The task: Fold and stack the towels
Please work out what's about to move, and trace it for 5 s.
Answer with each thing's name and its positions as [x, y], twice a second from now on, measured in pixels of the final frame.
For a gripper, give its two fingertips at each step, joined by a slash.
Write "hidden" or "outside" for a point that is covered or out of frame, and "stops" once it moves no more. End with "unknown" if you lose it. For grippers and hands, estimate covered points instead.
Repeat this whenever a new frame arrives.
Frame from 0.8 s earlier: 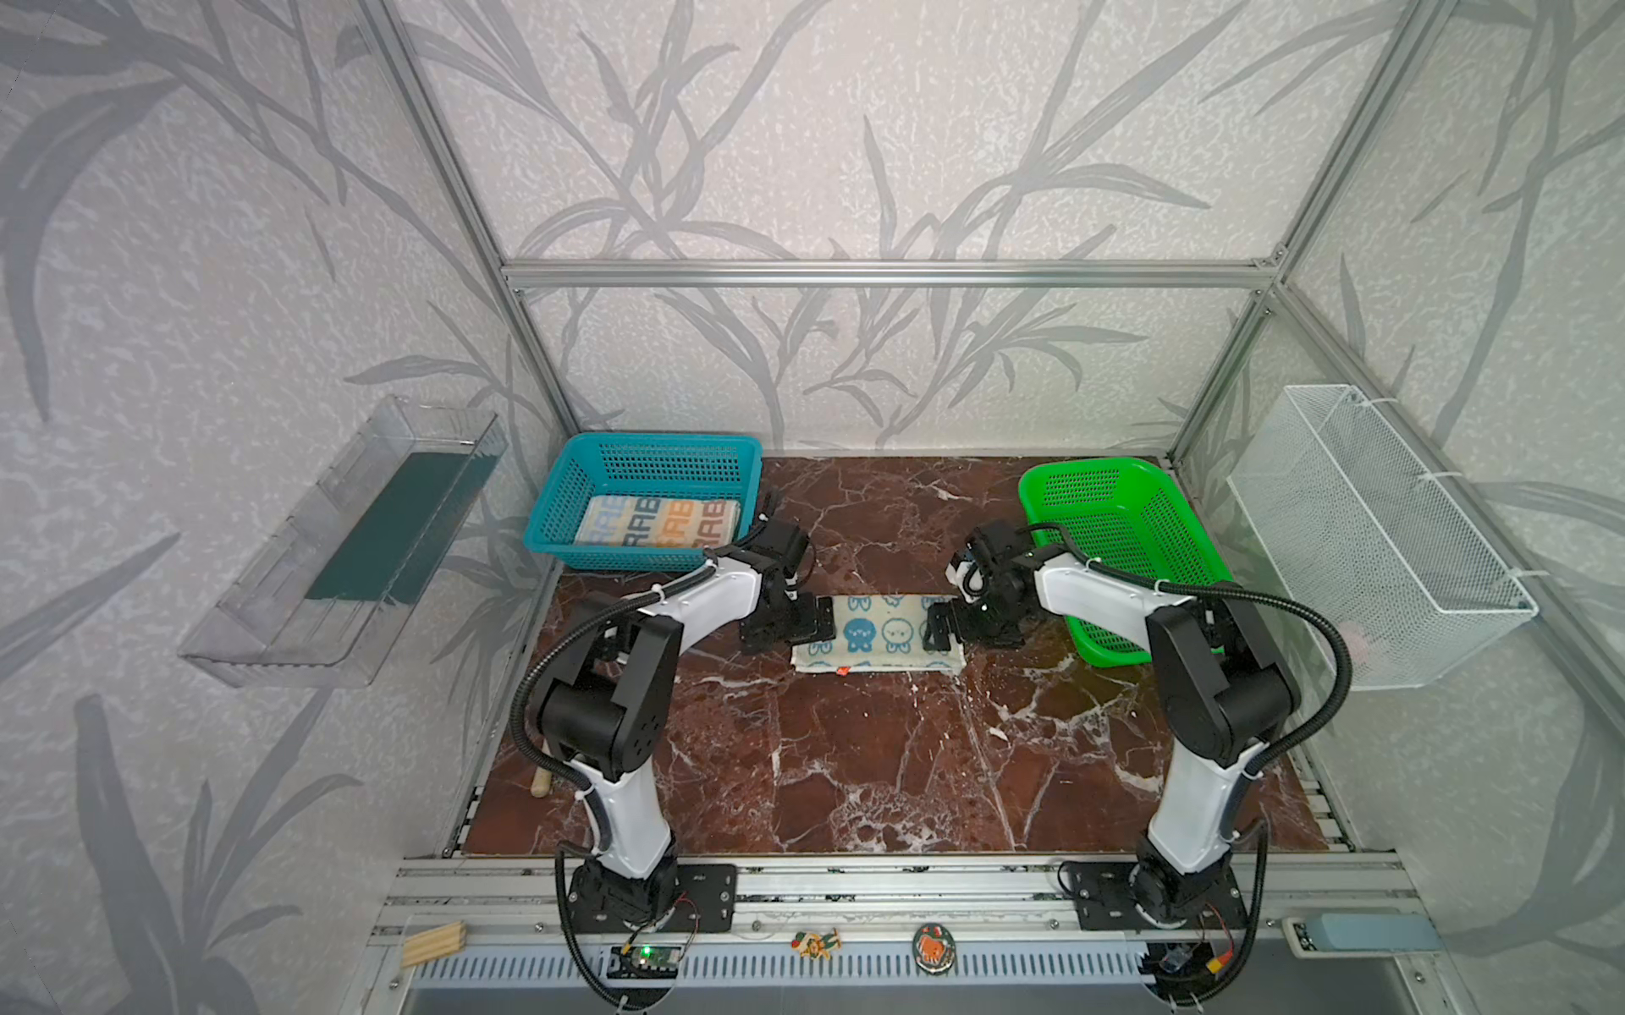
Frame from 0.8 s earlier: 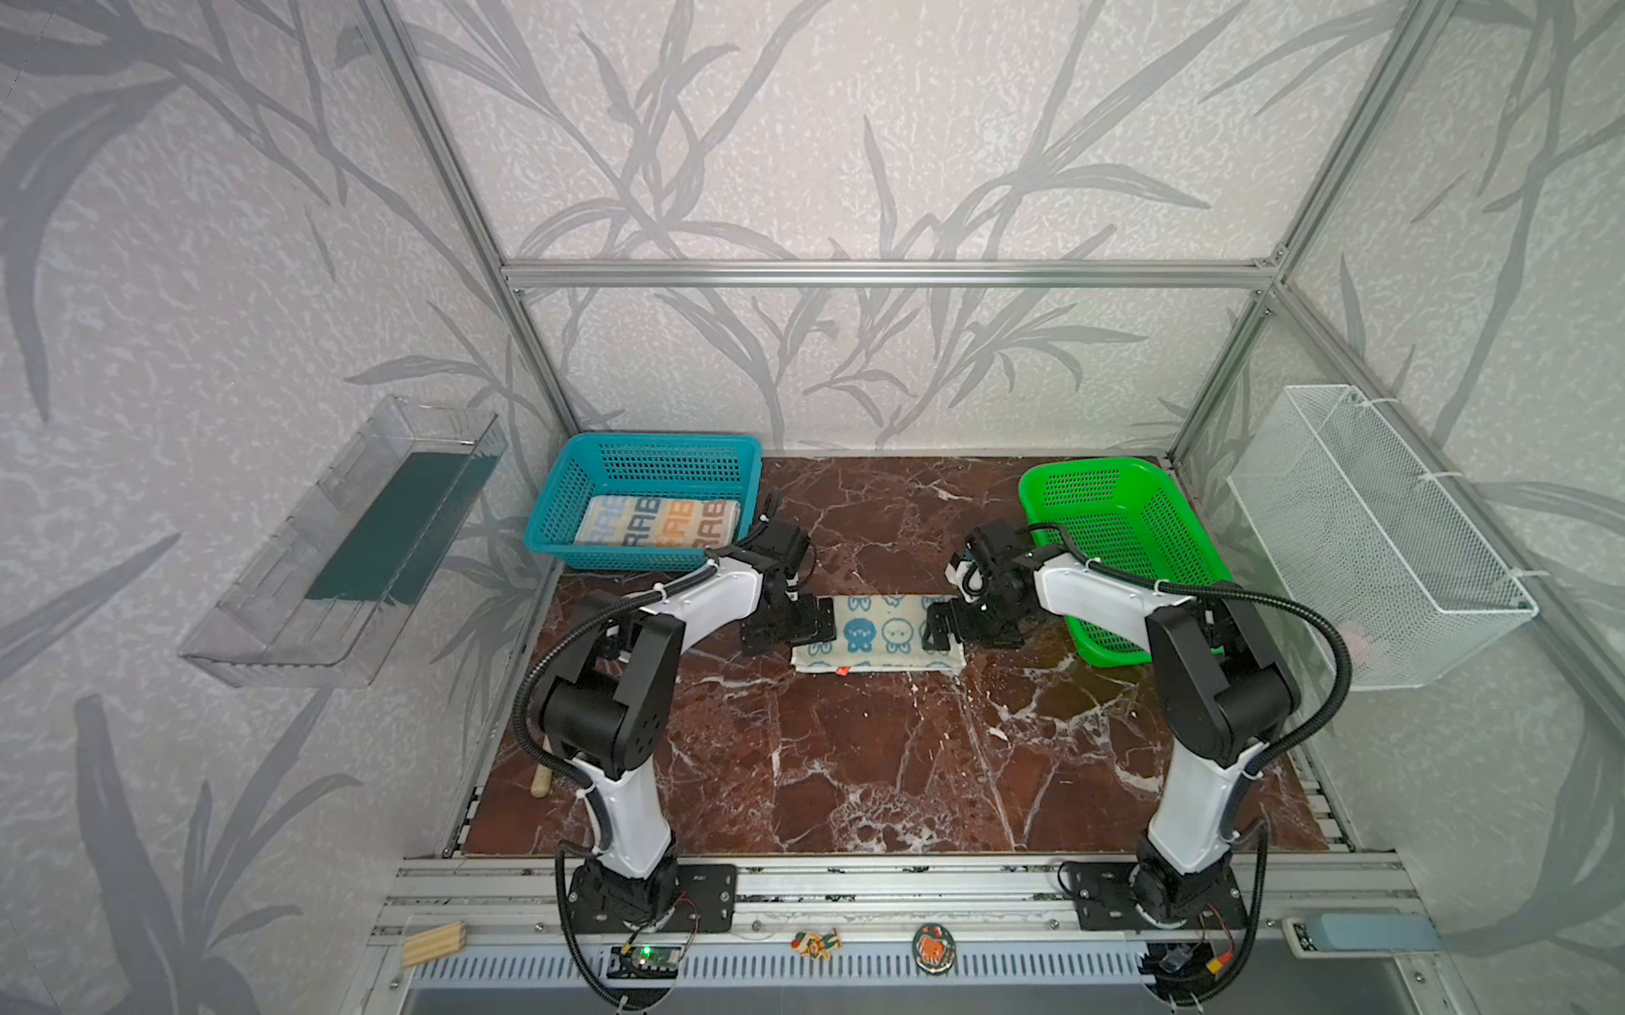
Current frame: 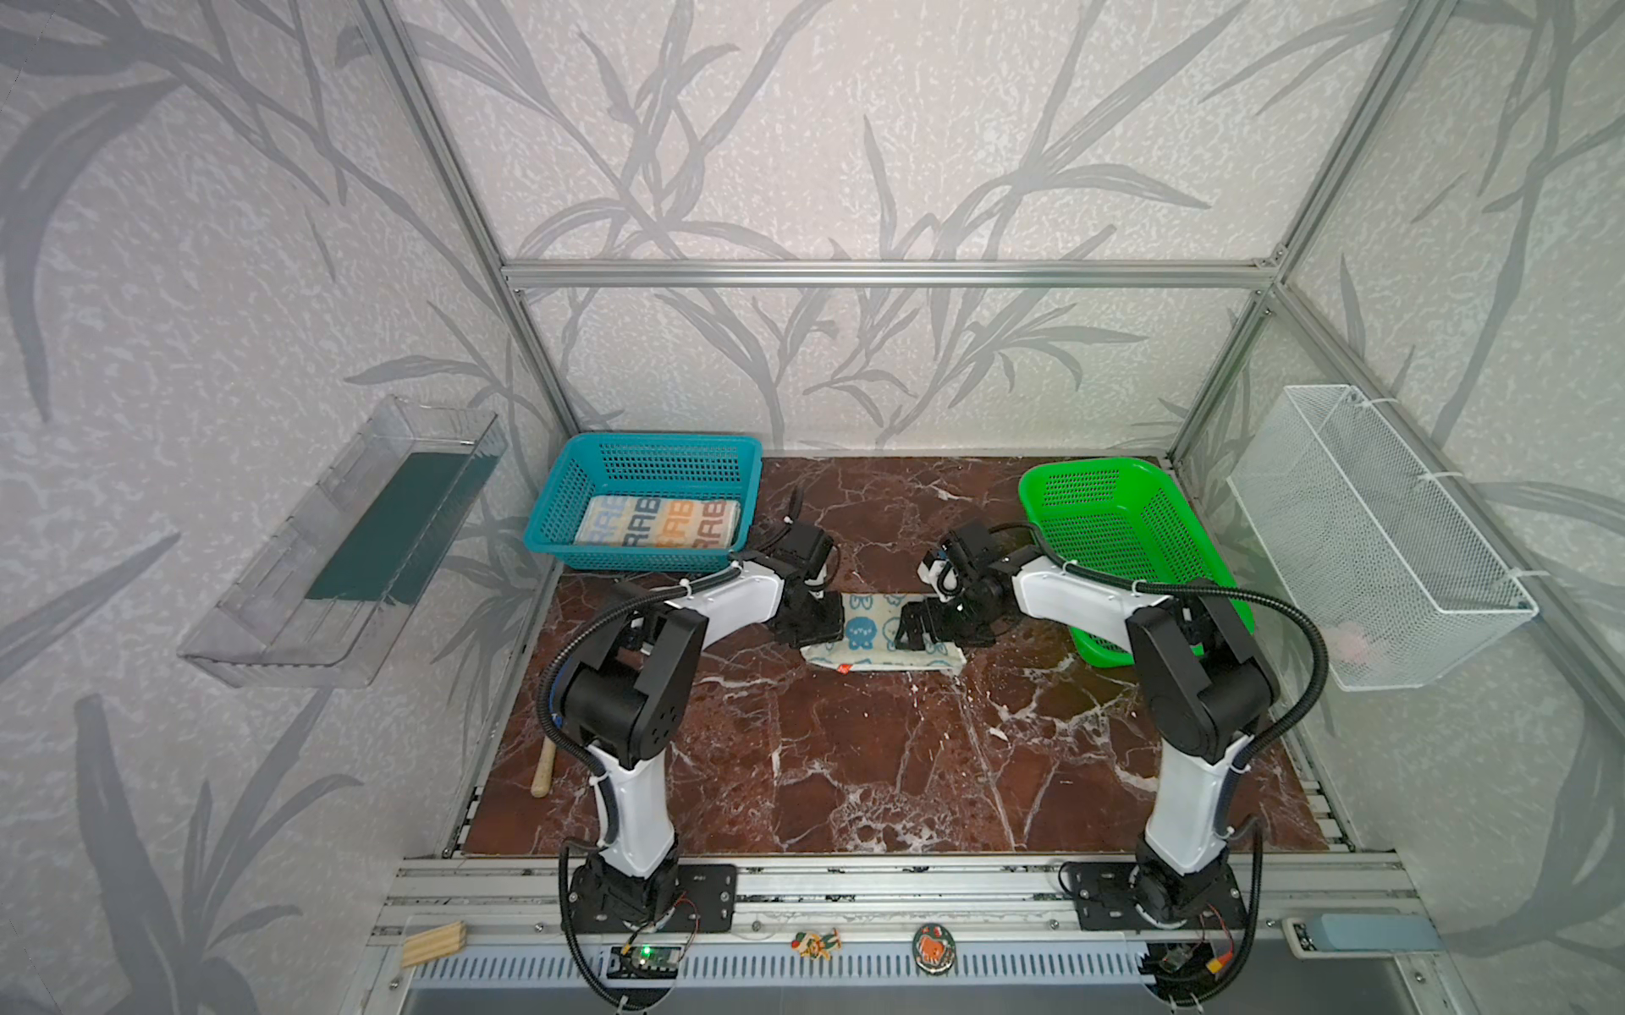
cream towel with blue patterns: [881, 634] [866, 627] [764, 543] [724, 507] [701, 507] [678, 516] [670, 518] stops
robot's left gripper: [825, 639]/[846, 635] [816, 609]/[818, 609] [744, 506]/[746, 507] [672, 479]/[674, 480] [643, 479]/[646, 479] [643, 493]/[645, 493] [641, 513]/[643, 514] [623, 504]/[634, 507] [596, 491]/[653, 503] [685, 491]/[742, 491] [823, 480]/[882, 499]
robot's right gripper: [896, 646]/[944, 645] [890, 630]/[938, 627] [861, 550]/[908, 544] [820, 532]/[866, 524] [800, 525]/[846, 516] [804, 537]/[849, 528] [808, 555]/[854, 546] [808, 554]/[853, 545] [810, 561]/[855, 552] [858, 553]/[905, 545] [1009, 554]/[1070, 552]

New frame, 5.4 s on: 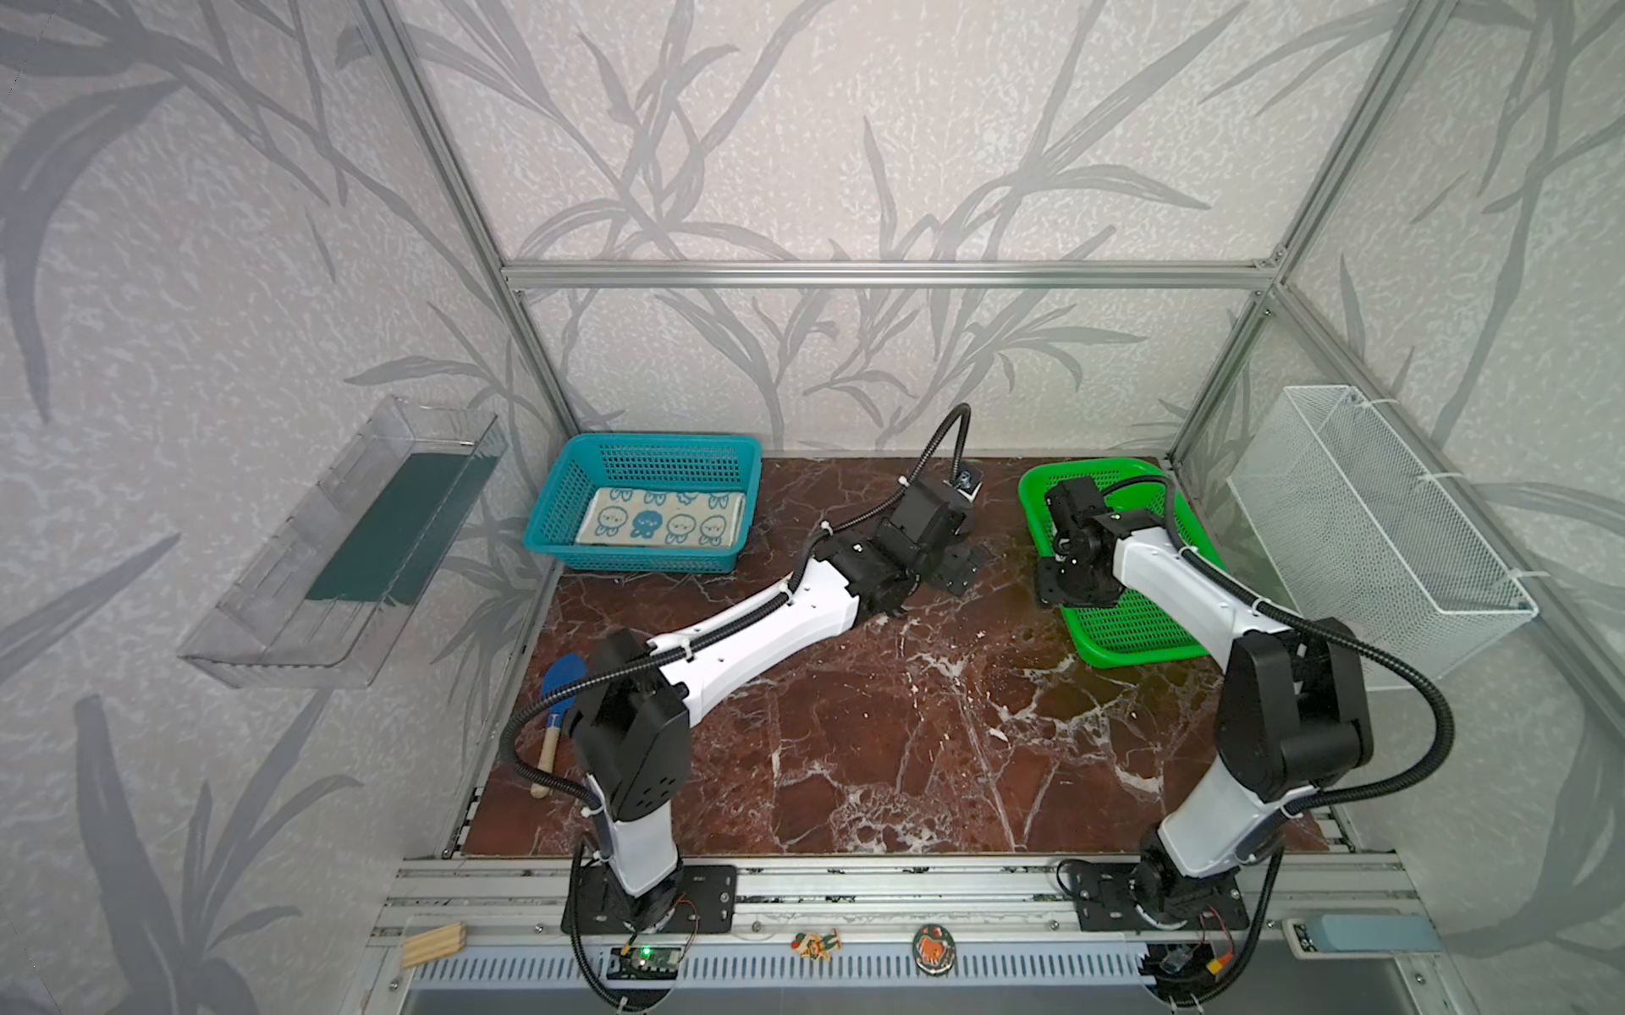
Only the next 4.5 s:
green plastic basket: [1127, 558] [1089, 554] [988, 541] [946, 537] [923, 536] [904, 535] stops
robot's left gripper: [913, 511]/[969, 548] [879, 541]/[932, 579] [795, 546]/[857, 570] [743, 562]/[810, 572] [742, 567]/[809, 575] [701, 557]/[769, 560] [620, 594]/[686, 581] [585, 630]/[647, 604] [592, 615]/[651, 589] [630, 603]/[689, 590]
robot's right gripper: [1043, 596]/[1081, 596] [1022, 589]/[1031, 589] [895, 576]/[903, 576] [838, 551]/[846, 553] [808, 563]/[840, 574] [839, 515]/[893, 520] [1053, 552]/[1120, 555] [1064, 614]/[1128, 610] [1042, 592]/[1103, 584] [1057, 597]/[1118, 595]

